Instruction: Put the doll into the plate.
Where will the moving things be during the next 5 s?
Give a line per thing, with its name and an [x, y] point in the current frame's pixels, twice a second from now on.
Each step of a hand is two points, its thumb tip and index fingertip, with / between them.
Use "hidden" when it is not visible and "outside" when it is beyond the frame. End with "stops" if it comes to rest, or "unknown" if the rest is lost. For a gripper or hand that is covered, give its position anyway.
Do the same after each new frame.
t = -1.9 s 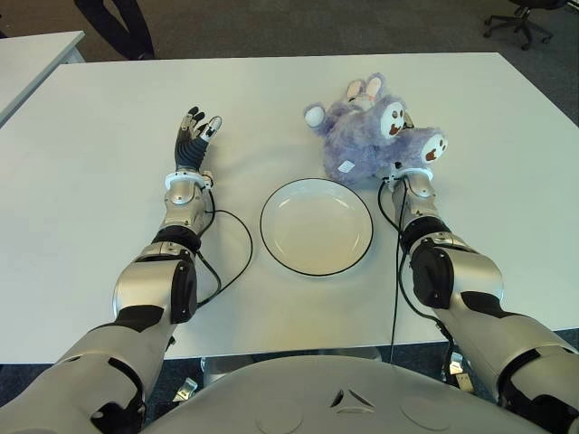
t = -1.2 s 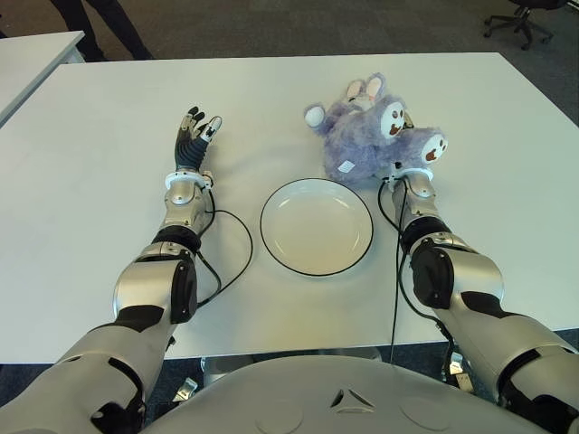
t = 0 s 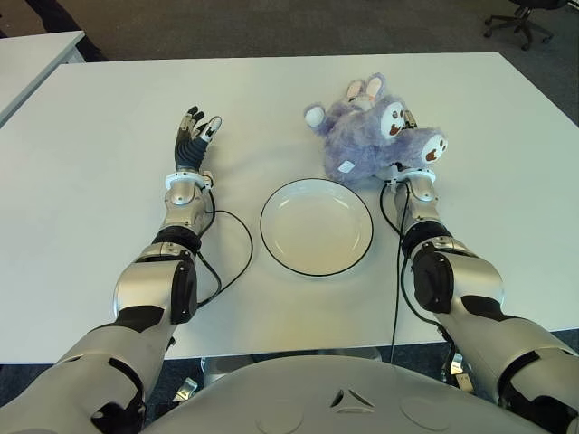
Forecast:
right robot hand: [386, 125]/[400, 103] [387, 121]/[399, 98] [389, 118]/[399, 91] [389, 116]/[398, 86] [389, 115]/[398, 80] [389, 114]/[396, 78] [389, 113]/[393, 76] [387, 114]/[392, 73] [385, 119]/[391, 65] [381, 123]/[388, 59] [383, 126]/[386, 60]

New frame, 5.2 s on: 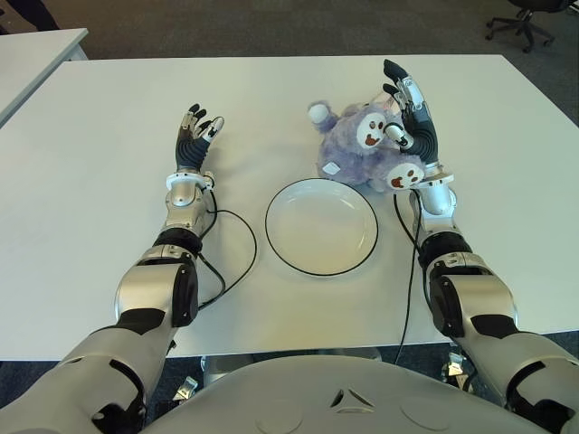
purple plush rabbit doll: [363, 144] [364, 144] [365, 145] [365, 146] [366, 146] [367, 146] [370, 146] [375, 147] stops
right robot hand: [385, 128]/[386, 61] [389, 131]/[388, 61] [392, 134]/[390, 62] [394, 137]/[392, 64] [406, 139]/[394, 65] [413, 141]/[397, 68] [412, 145]/[394, 76] [425, 148]/[404, 82] [449, 147]/[427, 78] [449, 149]/[446, 68] [449, 151]/[465, 58]

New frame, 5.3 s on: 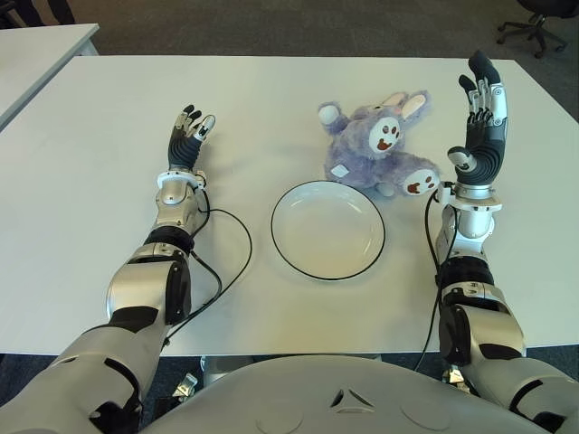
purple plush rabbit doll: [375, 146] [375, 145] [368, 142] [368, 140] [367, 138] stops
right robot hand: [450, 152]/[477, 52] [427, 148]/[451, 52] [391, 149]/[416, 61] [378, 155]/[403, 66] [364, 160]/[389, 72] [351, 165]/[375, 78] [352, 164]/[382, 76] [355, 158]/[387, 74] stops

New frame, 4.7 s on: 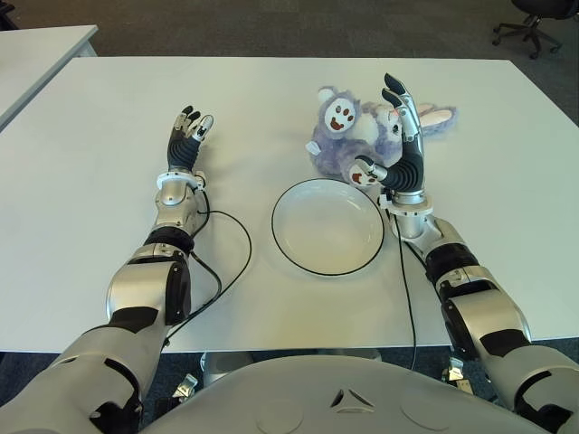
purple plush rabbit doll: [364, 136] [364, 136] [365, 136] [362, 136] [357, 136] [350, 136] [353, 136] [356, 137] [357, 135] [355, 131] [355, 129]
right robot hand: [356, 158]/[387, 74] [355, 160]/[382, 75] [374, 154]/[405, 65] [396, 152]/[425, 62] [413, 155]/[445, 73] [435, 164]/[484, 91] [415, 168]/[468, 94] [371, 170]/[415, 84] [342, 159]/[374, 77] [336, 148]/[361, 81] [335, 142]/[355, 83]

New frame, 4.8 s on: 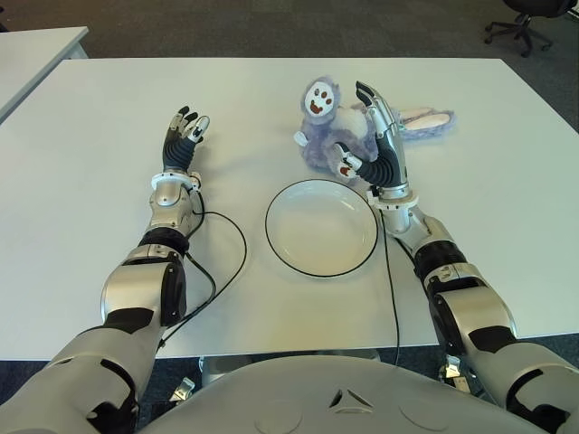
right robot hand: [336, 143]/[357, 82] [334, 142]/[352, 85] [330, 145]/[345, 90] [325, 149]/[336, 98] [319, 155]/[328, 105] [315, 160]/[323, 108] [316, 163]/[324, 104] [322, 160]/[330, 98] [327, 148]/[335, 96] [331, 144]/[328, 107] [333, 140]/[326, 111]

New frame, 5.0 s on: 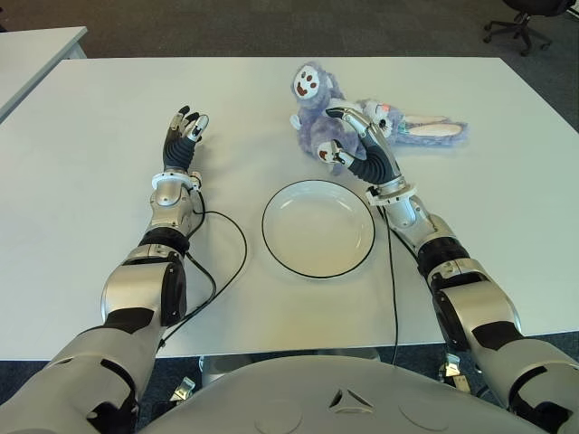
right robot hand: [333, 140]/[326, 111] [329, 143]/[324, 112] [325, 149]/[318, 117] [320, 154]/[318, 115] [319, 158]/[316, 117] [321, 161]/[316, 119] [320, 165]/[314, 122] [319, 165]/[316, 120] [321, 157]/[322, 113] [320, 154]/[323, 112] [319, 152]/[324, 111]

